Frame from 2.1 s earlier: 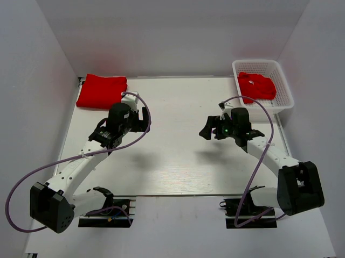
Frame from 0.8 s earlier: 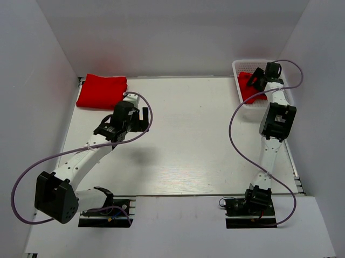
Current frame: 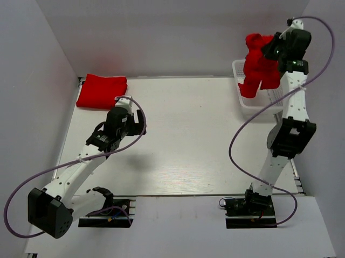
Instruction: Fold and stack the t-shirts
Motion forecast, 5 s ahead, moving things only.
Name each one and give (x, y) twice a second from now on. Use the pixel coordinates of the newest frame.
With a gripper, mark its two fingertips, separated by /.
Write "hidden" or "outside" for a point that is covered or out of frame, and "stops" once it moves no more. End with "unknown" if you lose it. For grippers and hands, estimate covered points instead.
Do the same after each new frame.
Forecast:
red t-shirt: (261, 65) (202, 92) (189, 125) (188, 133) (188, 133) (188, 133) (188, 124) (190, 93) (184, 89) (184, 112) (190, 125)
robot's left gripper: (128, 124)/(145, 124) (122, 130)/(140, 128) (122, 136)/(140, 132) (139, 131)/(155, 130) (163, 123)/(175, 125) (172, 124)/(172, 124) (169, 108)/(169, 108) (156, 55)/(156, 55) (125, 52)/(125, 52) (128, 47)/(128, 47) (132, 104)/(148, 104)
robot's right gripper: (261, 49)/(263, 50) (204, 63)/(205, 63) (184, 117)/(191, 113) (197, 121)/(209, 118) (198, 153)/(210, 152) (197, 146)/(208, 147) (206, 130)/(206, 130) (224, 67)/(224, 67) (241, 64)/(241, 64) (226, 52)/(226, 52) (191, 94)/(203, 89)

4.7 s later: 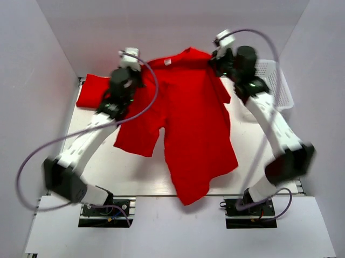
red t-shirt: (182, 119) (196, 129) (196, 130) (193, 132) (178, 142) (170, 147) (170, 147) (171, 146) (170, 137) (170, 130) (170, 130)
robot's left gripper: (140, 69)/(140, 69) (131, 102)/(146, 100) (149, 105)/(163, 106) (144, 123)/(144, 123) (124, 160)/(134, 156) (135, 105)/(152, 102) (155, 95)/(169, 96) (163, 96)/(163, 96) (156, 85)/(156, 85) (147, 75)/(158, 73) (144, 72)/(159, 72)
robot's right gripper: (209, 61)/(209, 61) (192, 97)/(205, 92) (200, 110)/(214, 109) (195, 118)/(208, 118) (163, 133)/(172, 127) (174, 120)/(186, 114) (197, 121)/(211, 120) (202, 120)/(215, 121) (203, 111)/(215, 114) (204, 100)/(216, 103) (205, 106)/(218, 108)

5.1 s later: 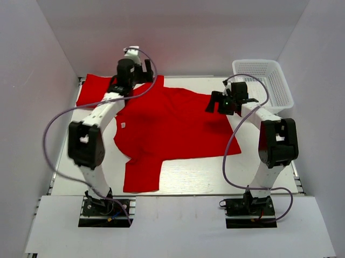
red t-shirt: (170, 130) (170, 130) (176, 124) (178, 119) (177, 118) (177, 118) (177, 118) (176, 120) (174, 124) stops
robot's left gripper: (135, 73)/(152, 73) (125, 127)/(141, 125) (133, 112)/(147, 111) (137, 107)/(152, 108) (127, 129)/(143, 125) (126, 170)/(142, 164) (135, 168)/(138, 167) (135, 170)/(135, 170) (135, 184)/(135, 184) (136, 183)/(136, 183) (148, 158)/(148, 158)
robot's right gripper: (206, 110)/(219, 112) (208, 131)/(221, 134) (215, 129)/(228, 133) (216, 124)/(229, 128) (221, 123)/(234, 128) (227, 124)/(241, 131) (229, 128)/(243, 135) (231, 135)/(245, 142) (229, 147)/(244, 155) (236, 149)/(237, 150) (236, 150)/(236, 150)

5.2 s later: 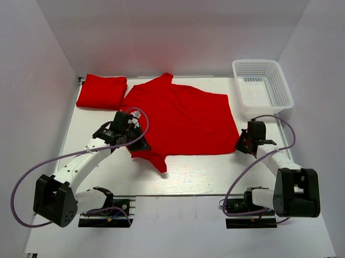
red t-shirt: (175, 121) (176, 118) (175, 113) (174, 109) (174, 108) (174, 108) (174, 111) (173, 126) (172, 141) stops
robot's left gripper: (151, 148)/(151, 148) (144, 124)/(144, 124) (142, 104)/(142, 104) (144, 92)/(144, 92) (133, 84)/(148, 81) (131, 98)/(147, 96) (135, 127)/(149, 124) (127, 157)/(142, 152) (131, 132)/(147, 129) (150, 133)/(164, 143) (147, 130)/(161, 139)
robot's right gripper: (236, 147)/(236, 147) (236, 137)/(236, 137) (235, 124)/(235, 124) (235, 114)/(235, 114) (229, 109)/(237, 112) (213, 112)/(226, 115) (210, 118)/(223, 121) (214, 141)/(227, 145) (212, 146)/(225, 146) (215, 144)/(229, 145) (215, 145)/(229, 146)

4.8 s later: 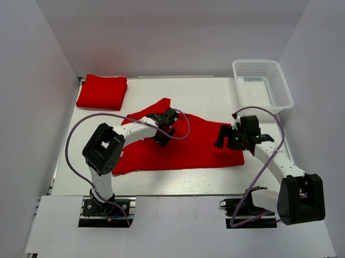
robot's left gripper: (146, 132)/(159, 142) (147, 130)/(161, 140) (147, 129)/(160, 138) (153, 134)/(153, 134) (155, 134)/(155, 134) (156, 127)/(156, 127) (158, 122)/(158, 122) (154, 120)/(169, 122) (141, 120)/(158, 120) (125, 162)/(142, 158) (127, 150)/(144, 146)
robot's right gripper: (215, 145)/(229, 146) (215, 146)/(229, 147) (215, 147)/(229, 148) (215, 148)/(229, 149) (215, 148)/(230, 150) (215, 148)/(230, 149) (215, 148)/(230, 149) (215, 147)/(230, 149) (213, 138)/(228, 139) (211, 145)/(224, 146) (212, 142)/(226, 143)

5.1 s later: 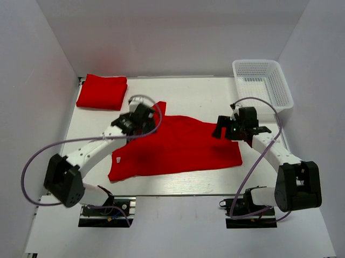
red t-shirt: (170, 145) (170, 145) (170, 145) (170, 144) (167, 141) (164, 135) (164, 135) (164, 135) (164, 135) (164, 136) (164, 140)
robot's left gripper: (132, 131)/(150, 129) (156, 90)/(171, 95) (156, 99)/(166, 104) (158, 102)/(158, 102) (144, 90)/(144, 90) (139, 89)/(139, 89) (139, 90)/(139, 90) (138, 92)/(138, 92) (138, 92)/(138, 92) (135, 104)/(135, 104) (134, 130)/(134, 130)
robot's right gripper: (212, 135)/(226, 136) (214, 122)/(229, 123) (214, 122)/(229, 124) (214, 122)/(229, 123) (215, 117)/(230, 119) (206, 114)/(219, 112) (197, 120)/(204, 110) (194, 121)/(199, 113) (194, 114)/(194, 113) (196, 117)/(196, 117) (196, 117)/(196, 117)

